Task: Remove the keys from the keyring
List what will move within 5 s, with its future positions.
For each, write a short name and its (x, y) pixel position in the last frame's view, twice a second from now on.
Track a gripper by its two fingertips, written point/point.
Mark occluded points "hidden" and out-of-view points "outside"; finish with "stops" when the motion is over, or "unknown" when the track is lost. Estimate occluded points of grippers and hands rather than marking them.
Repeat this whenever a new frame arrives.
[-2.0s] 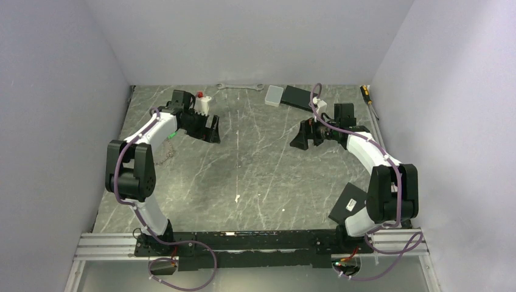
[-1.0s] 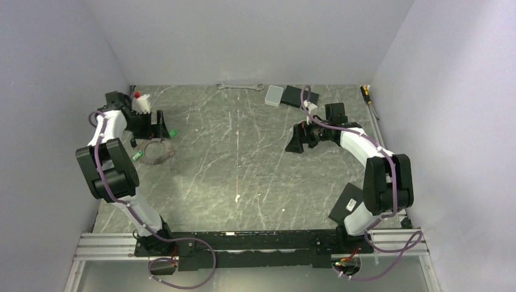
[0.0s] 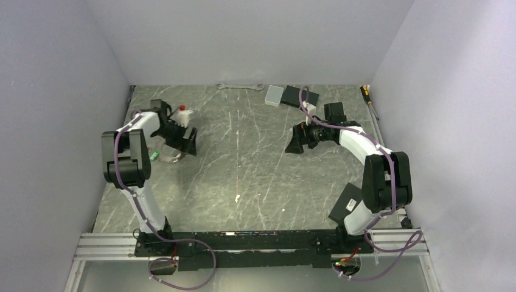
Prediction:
large keyring with keys and green tags: (169, 150) (211, 156) (220, 157) (220, 157) (220, 157) (221, 157) (223, 154) (231, 152) (236, 158) (239, 165) (241, 164)
robot's left gripper: (183, 149)/(197, 155) (228, 158)/(238, 167) (209, 149)/(219, 163) (204, 153)/(204, 169) (208, 158)/(206, 171) (210, 167)/(209, 170) (218, 163)/(218, 163) (227, 154)/(227, 154) (234, 152)/(234, 152) (239, 153)/(239, 153) (244, 148)/(244, 148)
robot's right gripper: (286, 150)/(298, 143) (287, 150)/(299, 143) (287, 149)/(298, 142) (288, 149)/(299, 141) (288, 148)/(299, 141) (288, 149)/(298, 141) (286, 147)/(297, 139) (276, 148)/(285, 133) (257, 159)/(261, 138) (247, 158)/(249, 144) (242, 161)/(247, 146)

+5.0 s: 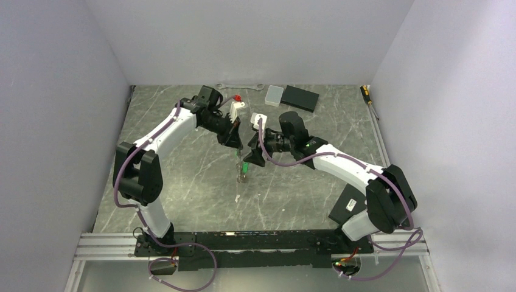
large keyring with keys and green tags: (241, 164) (246, 162) (245, 159) (252, 152) (259, 132) (255, 123) (252, 118) (252, 118) (253, 120) stops
robot's left gripper: (243, 148)/(243, 148) (246, 147)/(246, 147) (247, 146)/(247, 146) (245, 138)/(247, 141) (224, 118)/(231, 127) (233, 121)/(237, 129) (239, 116)/(240, 126) (239, 116)/(241, 126) (242, 119)/(243, 126) (243, 122)/(243, 123) (242, 124)/(242, 124)
robot's right gripper: (243, 160)/(247, 145) (238, 159)/(248, 148) (245, 153)/(248, 151) (247, 147)/(247, 147) (258, 130)/(259, 130) (261, 111)/(261, 111) (257, 110)/(257, 110) (250, 112)/(250, 112) (247, 115)/(247, 115) (247, 114)/(247, 114) (256, 117)/(256, 116)

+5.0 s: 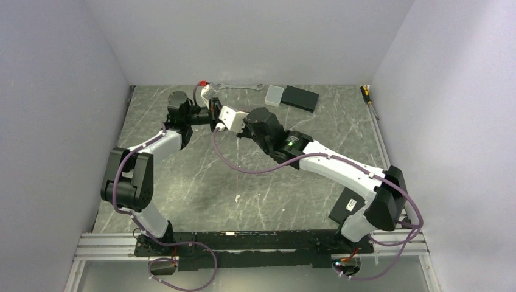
large keyring with keys and green tags: (252, 123) (258, 140) (254, 150) (240, 153) (238, 160) (242, 164) (245, 164) (247, 162) (250, 164) (252, 165) (252, 168)
robot's left gripper: (242, 124)/(242, 124) (241, 130)/(241, 130) (242, 143)/(242, 143) (244, 149)/(244, 149) (242, 155)/(242, 155) (231, 155)/(231, 155) (235, 145)/(235, 145) (241, 144)/(241, 144) (245, 145)/(245, 145) stops
robot's right gripper: (254, 115)/(254, 115) (258, 127)/(258, 126) (259, 145)/(259, 145) (261, 153)/(267, 141) (266, 151)/(268, 135) (267, 148)/(269, 135) (262, 147)/(264, 137) (256, 154)/(257, 145) (253, 153)/(253, 145) (251, 154)/(251, 149) (252, 152)/(252, 152)

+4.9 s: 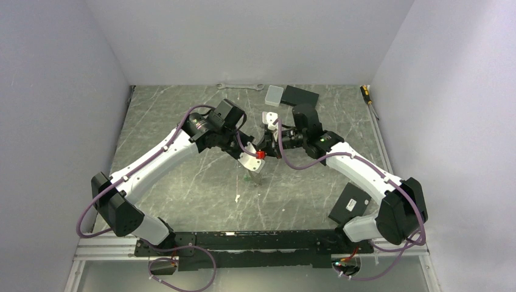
large keyring with keys and green tags: (252, 168) (252, 168) (247, 165) (247, 165) (249, 169) (247, 169) (252, 165) (254, 161) (258, 159) (264, 157) (268, 158)
robot's left gripper: (248, 147)/(248, 147) (245, 147)/(245, 147) (244, 150)/(244, 150) (247, 148)/(247, 148) (248, 148)/(248, 148) (248, 147)/(248, 147) (248, 147)/(248, 147) (248, 148)/(248, 148) (252, 150)/(252, 150) (260, 152)/(260, 152) (264, 154)/(264, 154)
robot's right gripper: (252, 152)/(252, 152) (253, 148)/(253, 148) (253, 148)/(253, 148) (253, 149)/(253, 149) (254, 154)/(254, 153) (254, 153)/(254, 153) (256, 149)/(258, 141) (275, 133)/(280, 123) (277, 137)/(281, 127) (272, 145)/(275, 135) (270, 148)/(272, 139)

